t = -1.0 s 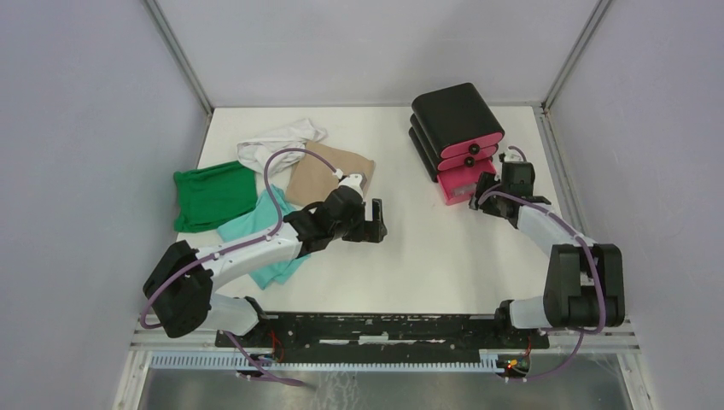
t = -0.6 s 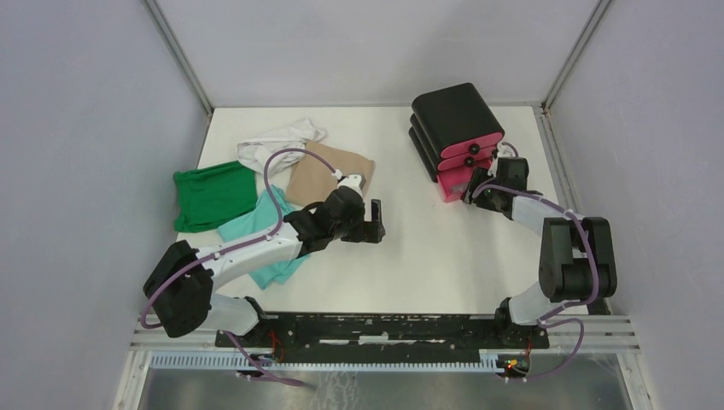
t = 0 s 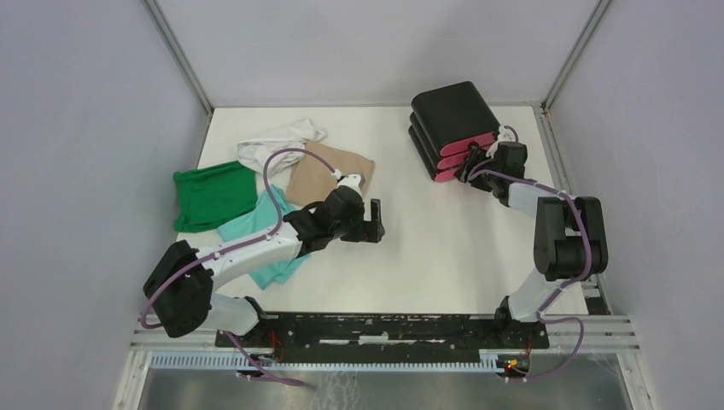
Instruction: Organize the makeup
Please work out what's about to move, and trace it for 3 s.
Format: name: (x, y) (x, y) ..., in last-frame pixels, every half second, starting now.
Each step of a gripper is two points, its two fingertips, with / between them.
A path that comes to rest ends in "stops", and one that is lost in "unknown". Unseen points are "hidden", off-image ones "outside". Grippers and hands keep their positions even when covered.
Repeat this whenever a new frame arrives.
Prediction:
robot's right gripper: (455, 174)/(469, 179) (480, 186)/(481, 187) (478, 185)/(482, 189) (478, 178)/(480, 182) (473, 175)/(475, 178) (470, 168)/(472, 172) (482, 171)/(489, 179)

